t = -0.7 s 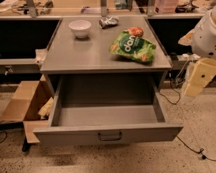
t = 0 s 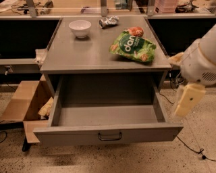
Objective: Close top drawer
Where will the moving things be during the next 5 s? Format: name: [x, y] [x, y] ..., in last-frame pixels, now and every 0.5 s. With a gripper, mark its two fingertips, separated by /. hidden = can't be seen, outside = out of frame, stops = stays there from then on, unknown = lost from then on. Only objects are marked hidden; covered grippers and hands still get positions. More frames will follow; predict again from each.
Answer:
grey top drawer with black handle: [108, 108] [108, 108] [108, 108] [108, 108] [108, 108] [108, 106] [108, 104] [108, 101] [108, 98] [107, 94] [107, 92]
robot gripper with yellow fingers: [175, 119]/[168, 60] [168, 128]/[161, 89] [160, 136]/[154, 117] [154, 145]/[148, 139] [150, 153]/[145, 149] [147, 147]/[143, 143] [145, 141]/[141, 138] [143, 137]/[140, 133] [141, 132]/[138, 129] [139, 125]/[137, 122] [138, 118]/[135, 115]

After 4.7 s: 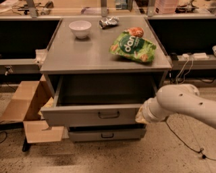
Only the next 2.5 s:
grey top drawer with black handle: [107, 94] [107, 91] [107, 88] [107, 85] [107, 81] [107, 79]
robot gripper with yellow fingers: [138, 122]/[136, 119] [137, 116]/[135, 114] [136, 111]/[134, 109] [136, 107]/[134, 104] [136, 101]/[134, 98] [136, 96]/[134, 94]

